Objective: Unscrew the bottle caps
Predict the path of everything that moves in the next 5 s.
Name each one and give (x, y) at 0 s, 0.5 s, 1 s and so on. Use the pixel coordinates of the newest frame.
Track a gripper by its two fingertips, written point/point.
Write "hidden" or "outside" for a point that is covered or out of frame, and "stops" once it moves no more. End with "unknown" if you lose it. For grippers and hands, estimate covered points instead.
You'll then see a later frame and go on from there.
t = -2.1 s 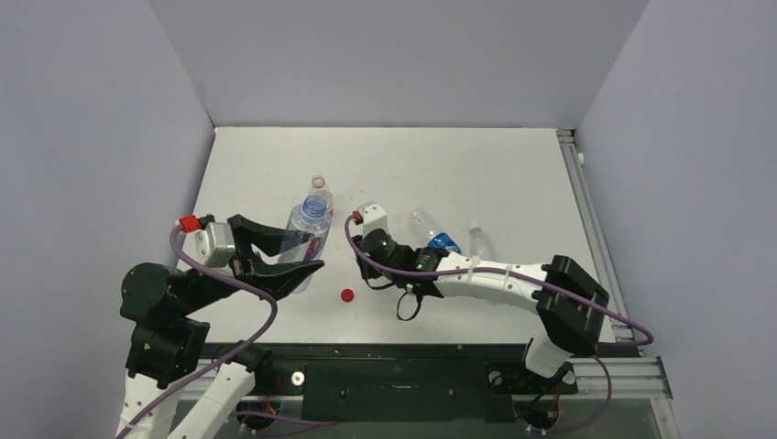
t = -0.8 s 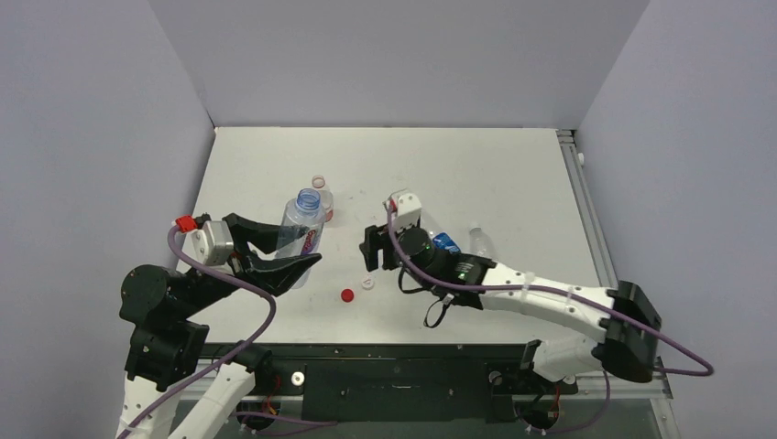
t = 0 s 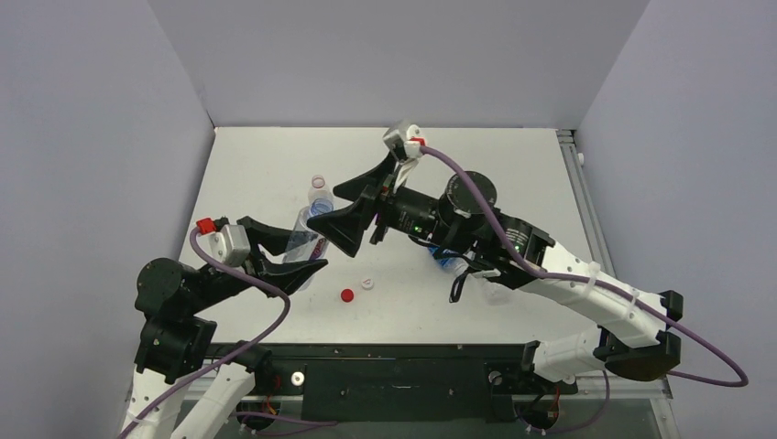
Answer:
pale blue clear bottle: (307, 243) (313, 238) (351, 207) (371, 195) (368, 193) stops
clear bottle with blue label: (437, 241) (437, 241) (437, 241) (437, 241) (437, 241) (437, 241) (437, 241) (437, 241) (437, 241) (431, 238) (422, 232)
robot's left gripper: (319, 239)/(327, 257) (317, 230)/(333, 273) (299, 226)/(325, 262) (286, 239)/(315, 271) (286, 238)/(316, 269) (287, 231)/(317, 263) (287, 231)/(317, 263) (286, 231)/(316, 263) (289, 225)/(318, 259) stops
robot's right gripper: (309, 219)/(329, 193) (312, 214)/(318, 207) (345, 181)/(353, 175) (357, 164)/(365, 161) (357, 157)/(365, 156) (356, 163)/(364, 162) (352, 165)/(370, 163) (351, 160)/(379, 156) (416, 177)/(446, 181) (427, 236)/(456, 240) (413, 259)/(437, 260)

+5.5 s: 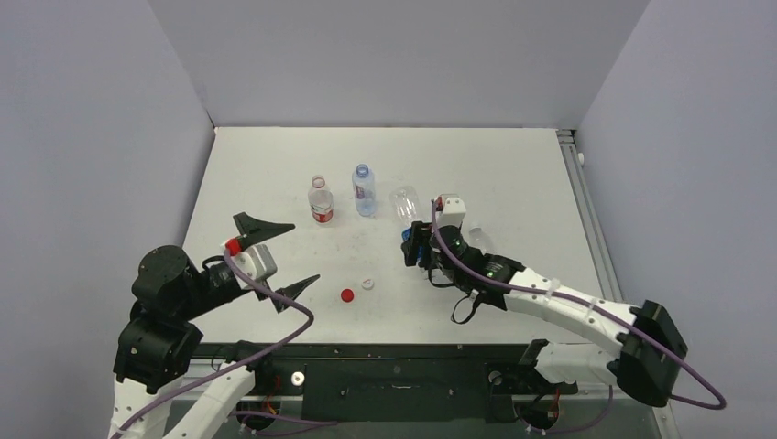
clear bottle with blue label: (413, 227) (356, 232) (304, 245) (295, 253) (291, 248) (290, 234) (290, 228) (290, 228) (295, 232) (302, 241) (301, 238)
robot's left gripper: (298, 228)/(320, 274) (302, 236)/(314, 267) (301, 240)/(309, 258) (303, 241)/(307, 255) (294, 233)/(303, 250) (291, 223)/(307, 241) (296, 222)/(312, 239) (297, 222)/(312, 239) (300, 225)/(314, 241) (317, 251)/(321, 274) (310, 224)/(321, 243)
robot's right gripper: (404, 246)/(424, 245) (346, 235)/(365, 227) (305, 272)/(324, 260) (299, 284)/(319, 269) (303, 248)/(334, 228) (310, 205)/(340, 189) (294, 195)/(312, 186) (287, 190)/(300, 184) (285, 189)/(295, 183) (289, 221)/(290, 210) (297, 198)/(324, 169)

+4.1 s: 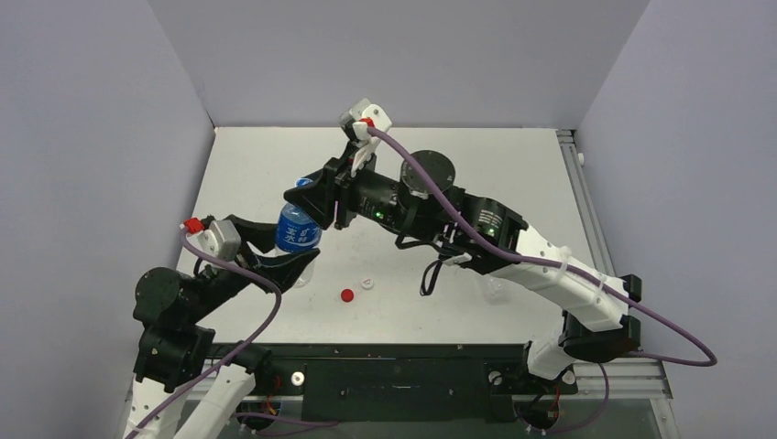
clear bottle with blue label: (297, 234) (304, 243) (298, 232) (296, 227) (305, 236) (311, 264) (307, 244) (301, 232) (302, 236) stops
robot's left gripper: (306, 229)/(318, 247) (318, 253)/(322, 276) (305, 217)/(318, 235) (300, 213)/(314, 231) (310, 225)/(321, 243) (324, 263)/(325, 286) (320, 244)/(326, 266) (308, 223)/(320, 243) (308, 224)/(320, 243) (324, 253)/(327, 276) (324, 253)/(327, 276)
robot's right gripper: (285, 194)/(293, 187) (290, 223)/(291, 212) (293, 176)/(327, 153) (286, 176)/(299, 170) (285, 185)/(294, 178) (298, 232)/(299, 220) (304, 209)/(327, 179) (285, 194)/(305, 183) (291, 192)/(302, 185) (296, 226)/(298, 214) (300, 222)/(319, 188)

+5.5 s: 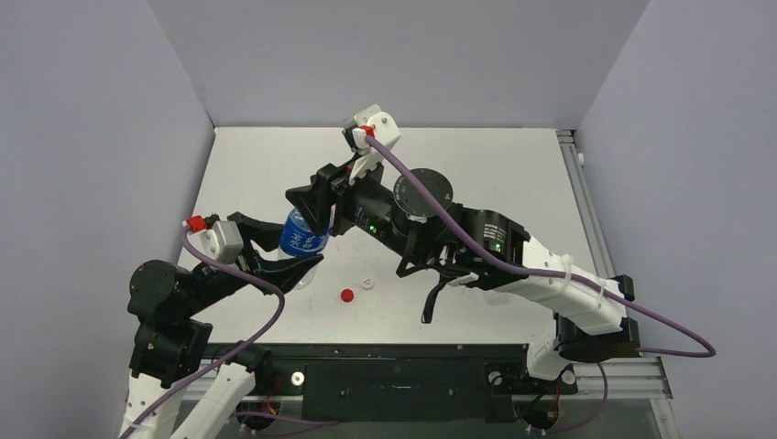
clear bottle with blue label: (303, 236) (307, 243) (312, 264) (308, 248) (291, 224) (295, 228) (311, 251) (312, 266) (303, 230) (294, 223) (302, 232)
robot's left gripper: (312, 232)/(322, 252) (315, 236)/(324, 257) (326, 267)/(326, 290) (322, 241)/(328, 262) (300, 217)/(314, 235) (298, 216)/(312, 234) (323, 254)/(327, 277) (326, 267)/(326, 290) (309, 223)/(321, 243) (300, 215)/(314, 233) (313, 229)/(323, 248)
robot's right gripper: (289, 191)/(305, 181) (288, 197)/(298, 190) (302, 234)/(303, 223) (301, 199)/(333, 170) (292, 187)/(316, 178) (299, 177)/(309, 173) (313, 223)/(317, 212) (313, 244)/(320, 206) (299, 175)/(335, 160) (295, 174)/(306, 170) (298, 190)/(306, 183)

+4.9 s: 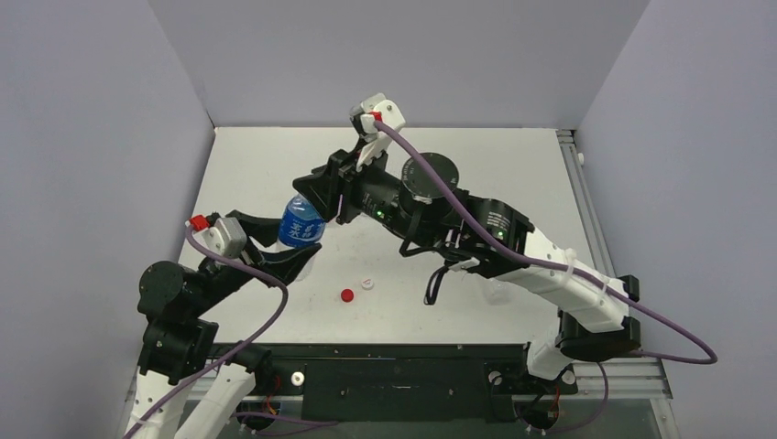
clear bottle with blue label: (300, 228) (315, 261) (313, 255) (306, 240) (304, 238) (307, 247) (312, 254) (320, 260) (309, 241) (295, 220) (287, 217)
robot's left gripper: (308, 224)/(320, 242) (326, 264)/(327, 287) (324, 251)/(327, 272) (311, 232)/(320, 252) (310, 228)/(320, 247) (311, 230)/(320, 249) (323, 254)/(326, 276) (327, 260)/(328, 281) (322, 244)/(326, 264) (299, 217)/(312, 232) (292, 214)/(306, 229)
robot's right gripper: (295, 183)/(304, 177) (328, 235)/(328, 223) (311, 218)/(333, 181) (302, 188)/(334, 168) (287, 194)/(310, 179) (296, 198)/(306, 191) (312, 234)/(314, 222) (330, 239)/(331, 227) (308, 235)/(325, 202) (295, 169)/(337, 154) (292, 178)/(304, 175)

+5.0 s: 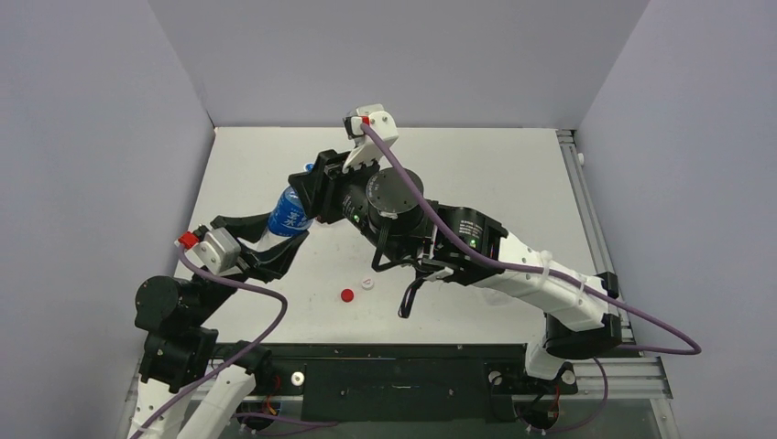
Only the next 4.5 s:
clear bottle with blue label: (287, 217) (297, 225) (305, 250) (304, 237) (293, 221) (291, 215) (291, 212) (306, 228) (316, 253) (317, 256)
robot's left gripper: (292, 214)/(306, 229) (297, 219)/(310, 235) (316, 254)/(318, 275) (316, 235)/(322, 255) (299, 211)/(312, 227) (294, 211)/(308, 226) (294, 209)/(308, 224) (314, 224)/(323, 242) (327, 255)/(328, 275) (329, 260)/(329, 281)
robot's right gripper: (292, 178)/(304, 175) (296, 182)/(306, 177) (297, 229)/(297, 216) (310, 203)/(333, 171) (285, 176)/(324, 162) (299, 163)/(323, 159) (300, 167)/(307, 166) (307, 181)/(314, 175) (322, 219)/(323, 208) (328, 224)/(329, 213)

